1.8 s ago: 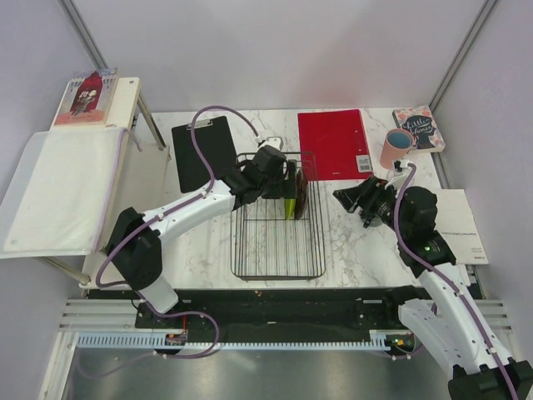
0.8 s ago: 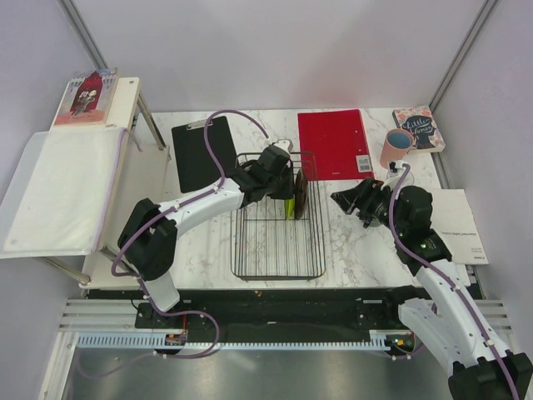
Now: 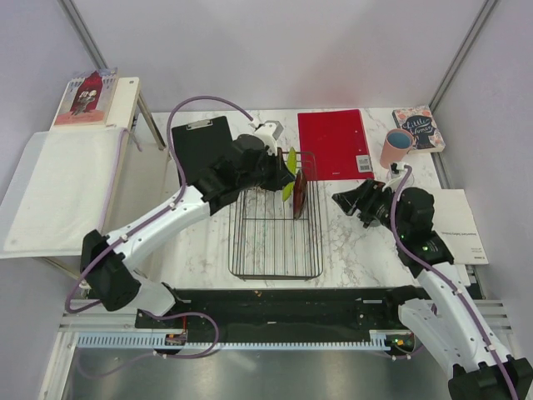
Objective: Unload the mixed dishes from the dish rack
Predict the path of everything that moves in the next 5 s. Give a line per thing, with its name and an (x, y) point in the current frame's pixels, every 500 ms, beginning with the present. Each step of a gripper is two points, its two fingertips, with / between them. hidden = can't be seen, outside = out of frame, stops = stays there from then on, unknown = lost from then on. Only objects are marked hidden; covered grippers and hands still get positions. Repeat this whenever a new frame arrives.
lime green plate: (289, 173) (279, 162) (281, 181) (293, 196) (301, 203) (311, 177) (327, 136) (323, 129) (315, 139) (316, 143) (314, 144)
robot's left gripper: (293, 177)/(293, 177) (277, 179)/(277, 179) (281, 203)/(281, 203) (290, 225)/(290, 225) (291, 224)/(291, 224) (273, 185)/(288, 213) (235, 171)/(266, 187) (234, 182)/(264, 198) (240, 186)/(268, 202) (243, 188)/(271, 205) (260, 193)/(285, 211)
robot's right gripper: (334, 196)/(348, 198) (338, 169)/(354, 175) (332, 172)/(347, 178) (311, 183)/(326, 187) (313, 193)/(313, 193) (325, 180)/(325, 180) (351, 137)/(351, 137) (341, 130)/(341, 130) (335, 131)/(338, 134) (334, 136)/(341, 143) (305, 137)/(312, 143)

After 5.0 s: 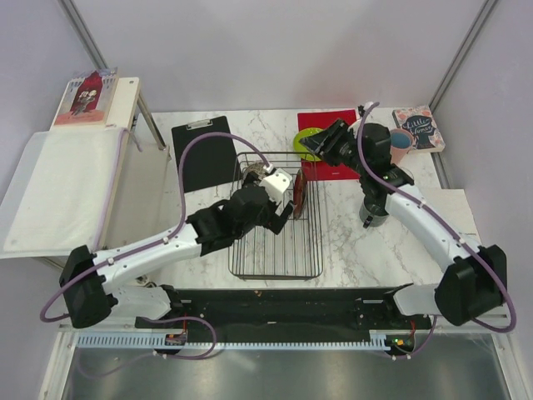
red floral plate: (300, 193) hidden (300, 193) (293, 189) (291, 192) (288, 199) (276, 188) (271, 170) (283, 186) (293, 190) (293, 189)
wire dish rack: (276, 216) (276, 216) (276, 216) (262, 206) (257, 207) (258, 212) (252, 212) stops
robot's left gripper: (262, 193)/(287, 212) (284, 185)/(308, 203) (298, 183)/(313, 194) (300, 194)/(300, 194) (294, 196)/(294, 196) (294, 201)/(294, 201) (271, 185)/(271, 185) (272, 168)/(272, 168) (289, 207)/(289, 207) (296, 211)/(296, 211) (297, 213)/(297, 213)
robot's right gripper: (303, 140)/(310, 146) (311, 164)/(318, 169) (323, 170)/(332, 175) (322, 172)/(331, 176) (322, 171)/(331, 175) (321, 174)/(330, 178) (322, 176)/(331, 180) (323, 176)/(333, 181) (326, 162)/(337, 167) (317, 181)/(329, 184) (314, 186)/(314, 186)

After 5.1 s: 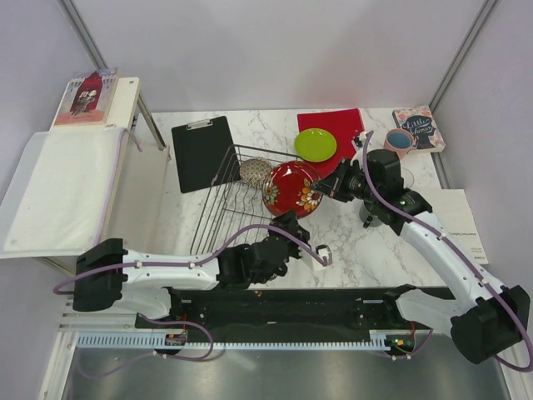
red floral plate: (292, 189) (320, 164) (329, 147) (321, 136) (309, 143) (309, 143) (313, 144) stops
robot's left gripper: (295, 209)/(296, 214) (232, 151)/(265, 167) (213, 185)/(245, 189) (214, 192)/(245, 195) (221, 195)/(251, 198) (222, 198)/(252, 201) (223, 199)/(253, 203) (224, 202)/(253, 205) (227, 207)/(257, 211) (223, 216)/(253, 220) (221, 219)/(250, 221)
robot's right gripper: (314, 187)/(314, 187) (345, 159)/(345, 159) (345, 149)/(345, 149) (337, 144)/(337, 144) (323, 146)/(324, 147) (326, 147)/(326, 147) (329, 145)/(333, 151) (331, 116)/(337, 127) (324, 137)/(329, 145) (300, 147)/(311, 151) (308, 207)/(321, 209)

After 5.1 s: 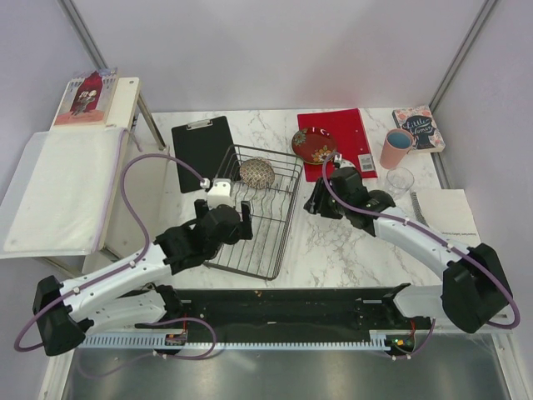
brown patterned bowl: (257, 173) (257, 173) (253, 175) (254, 172) (255, 171) (255, 171) (254, 171) (253, 169) (253, 163) (267, 158) (285, 161)
wire dish rack: (248, 212) (248, 212) (250, 214) (259, 211) (262, 209) stops
robot's left gripper: (220, 218)/(250, 219) (217, 221)/(246, 221) (214, 222)/(244, 222) (214, 222)/(243, 222) (215, 203)/(246, 205) (227, 150)/(255, 160) (230, 143)/(251, 156) (236, 154)/(242, 157) (238, 153)/(238, 153) (251, 148)/(251, 148) (269, 146)/(269, 146)
robot's right gripper: (306, 206)/(320, 209) (290, 209)/(303, 211) (292, 214)/(292, 214) (301, 208)/(301, 208) (300, 203)/(314, 205) (314, 188)/(329, 190) (321, 204)/(335, 205) (318, 207)/(332, 209) (314, 208)/(327, 210) (311, 207)/(324, 209) (327, 177)/(340, 181)

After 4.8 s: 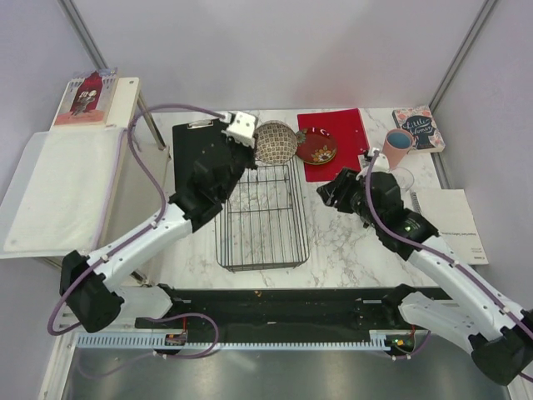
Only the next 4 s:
brown patterned bowl: (276, 143) (299, 187) (305, 199) (317, 192) (337, 182) (330, 192) (323, 201) (326, 200) (328, 200)
robot's left gripper: (257, 135)/(257, 135) (288, 199)/(288, 199) (292, 203)/(292, 203) (280, 200)/(303, 199) (243, 172)/(269, 167) (232, 201)/(259, 196) stops
robot's right gripper: (319, 188)/(333, 191) (326, 180)/(340, 183) (314, 192)/(329, 195) (326, 203)/(328, 203) (355, 190)/(357, 190) (340, 202)/(342, 203) (332, 204)/(337, 207) (330, 190)/(339, 196) (334, 176)/(343, 182)

